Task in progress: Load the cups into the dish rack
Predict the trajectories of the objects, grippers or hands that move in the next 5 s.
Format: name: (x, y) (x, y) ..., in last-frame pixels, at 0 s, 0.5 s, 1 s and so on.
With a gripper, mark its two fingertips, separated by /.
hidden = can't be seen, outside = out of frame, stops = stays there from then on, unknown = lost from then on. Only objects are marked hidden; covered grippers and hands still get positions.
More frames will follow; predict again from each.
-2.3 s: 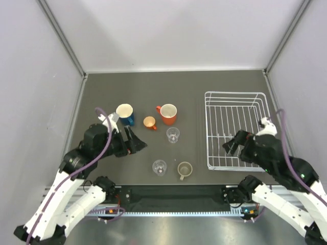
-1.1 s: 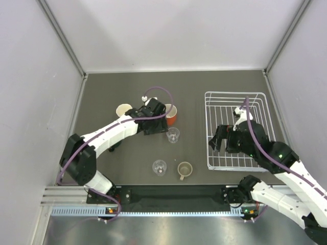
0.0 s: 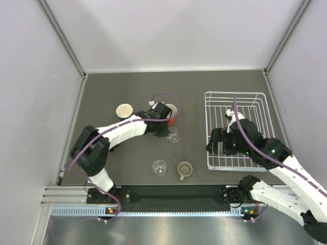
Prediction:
clear glass tumbler: (173, 135) (181, 132) (177, 134) (172, 134) (171, 135) (171, 136) (172, 137) (201, 140) (219, 151) (219, 157) (217, 159)
robot's left gripper: (167, 135)/(167, 135) (175, 132)/(175, 132) (173, 133)/(173, 133) (170, 134)/(170, 134) (170, 135)/(170, 135) (170, 136)/(170, 136) (170, 138)/(169, 137) (165, 149)/(166, 143) (153, 150)/(160, 147) (151, 152)/(159, 149) (150, 153)/(158, 150)
robot's right gripper: (207, 148)/(225, 146) (204, 156)/(217, 148) (197, 147)/(202, 135) (187, 144)/(188, 131) (177, 144)/(178, 133) (174, 142)/(175, 133) (173, 139)/(175, 134) (203, 138)/(210, 136) (219, 151)/(229, 151) (217, 157)/(227, 156) (214, 157)/(223, 157)

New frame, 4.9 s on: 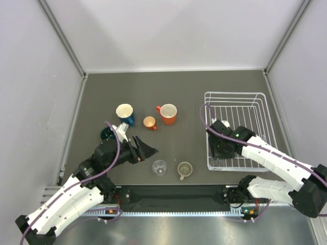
clear glass tumbler: (159, 168) (159, 168) (159, 168) (159, 168) (159, 168) (159, 168) (159, 168) (164, 164) (169, 154) (167, 152) (165, 152)
robot's left gripper: (150, 153)/(158, 150) (149, 155)/(157, 152) (147, 155)/(156, 152) (145, 158)/(156, 156) (145, 164)/(154, 161) (146, 168)/(155, 165) (150, 170)/(154, 169) (155, 168)/(155, 168) (165, 152)/(165, 152) stops
robot's right gripper: (214, 158)/(223, 157) (215, 157)/(223, 157) (213, 159)/(222, 159) (209, 160)/(227, 160) (212, 146)/(232, 146) (213, 153)/(230, 151) (203, 158)/(217, 156) (191, 156)/(203, 155) (175, 168)/(183, 160) (171, 161)/(175, 152) (169, 158)/(172, 151)

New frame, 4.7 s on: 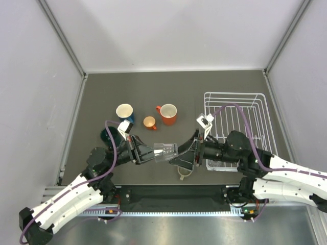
clear glass tumbler: (166, 152) (165, 153) (164, 153) (170, 153) (190, 153) (219, 154) (235, 158) (232, 161) stops
robot's left gripper: (163, 152)/(163, 152) (163, 153)/(163, 153) (163, 153)/(163, 153) (164, 159)/(162, 155) (155, 162)/(160, 157) (150, 162)/(157, 158) (149, 162)/(156, 159) (148, 163)/(156, 159) (149, 164)/(157, 160) (153, 169)/(163, 166) (165, 171)/(175, 172)
robot's right gripper: (169, 160)/(172, 152) (168, 157)/(170, 152) (166, 156)/(169, 152) (171, 157)/(174, 153) (199, 153)/(207, 152) (223, 152)/(233, 154) (232, 157)/(242, 159) (229, 166)/(238, 167) (225, 166)/(236, 166) (220, 163)/(239, 163) (221, 153)/(237, 155)

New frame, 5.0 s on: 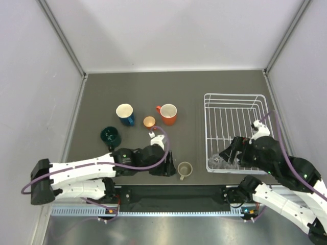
beige mug: (185, 170) (185, 170) (185, 170) (184, 160) (182, 150) (178, 137) (174, 135) (172, 135) (181, 138) (199, 141) (225, 145)
robot's left gripper: (165, 171)/(176, 172) (171, 167)/(182, 169) (174, 168)/(181, 169) (180, 170)/(180, 170) (177, 145)/(177, 145) (176, 136)/(176, 136) (173, 135)/(173, 135) (172, 135)/(172, 135) (168, 148)/(166, 143) (159, 151)/(166, 150) (156, 155)/(168, 154)
robot's right gripper: (221, 153)/(237, 155) (218, 154)/(233, 156) (217, 157)/(232, 158) (216, 158)/(231, 159) (200, 156)/(210, 154) (180, 163)/(186, 157) (174, 151)/(177, 148) (171, 146)/(171, 145) (177, 148)/(178, 148) (200, 149)/(201, 149) (219, 152)/(220, 153)

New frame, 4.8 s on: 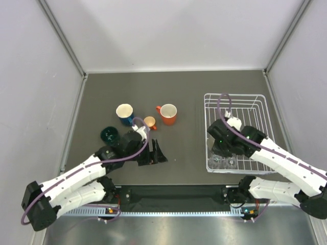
beige mug: (215, 143) (246, 150) (259, 153) (259, 155) (258, 157) (258, 154) (261, 134) (252, 120) (244, 111) stops
robot's left gripper: (155, 162)/(167, 160) (153, 154)/(166, 153) (146, 148)/(160, 150) (144, 148)/(158, 151) (143, 146)/(157, 148) (143, 146)/(157, 148) (143, 146)/(157, 149) (139, 144)/(154, 146) (135, 140)/(151, 141) (133, 139)/(149, 139) (133, 138)/(149, 139)
robot's right gripper: (214, 151)/(215, 151) (242, 147)/(242, 148) (255, 159)/(256, 160) (255, 159)/(256, 161) (255, 161)/(256, 162) (252, 162)/(253, 163) (258, 138)/(259, 139) (247, 119)/(248, 120) (243, 116)/(244, 116) (243, 117)/(244, 117) (239, 118)/(246, 121)

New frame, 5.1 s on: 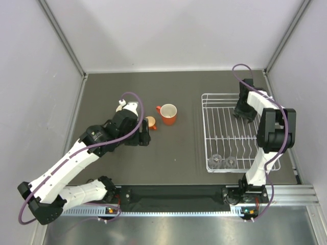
small orange cup: (150, 123) (150, 123) hidden (150, 123) (150, 123) (150, 123) (149, 123) (149, 123) (148, 125) (158, 131) (168, 120)
robot's left gripper: (134, 138)/(149, 139) (139, 139)/(154, 139) (149, 141)/(161, 140) (157, 124)/(164, 124) (153, 119)/(159, 119) (152, 124)/(157, 125) (151, 123)/(156, 124) (154, 123)/(154, 123) (151, 124)/(151, 124) (157, 129)/(157, 129) (166, 118)/(166, 118)
robot's right gripper: (238, 119)/(248, 122) (237, 111)/(250, 117) (217, 124)/(232, 126) (222, 142)/(238, 143) (224, 146)/(240, 148) (224, 145)/(240, 149) (224, 146)/(240, 149) (223, 147)/(239, 151) (220, 146)/(236, 149) (209, 140)/(222, 143) (195, 125)/(203, 132)

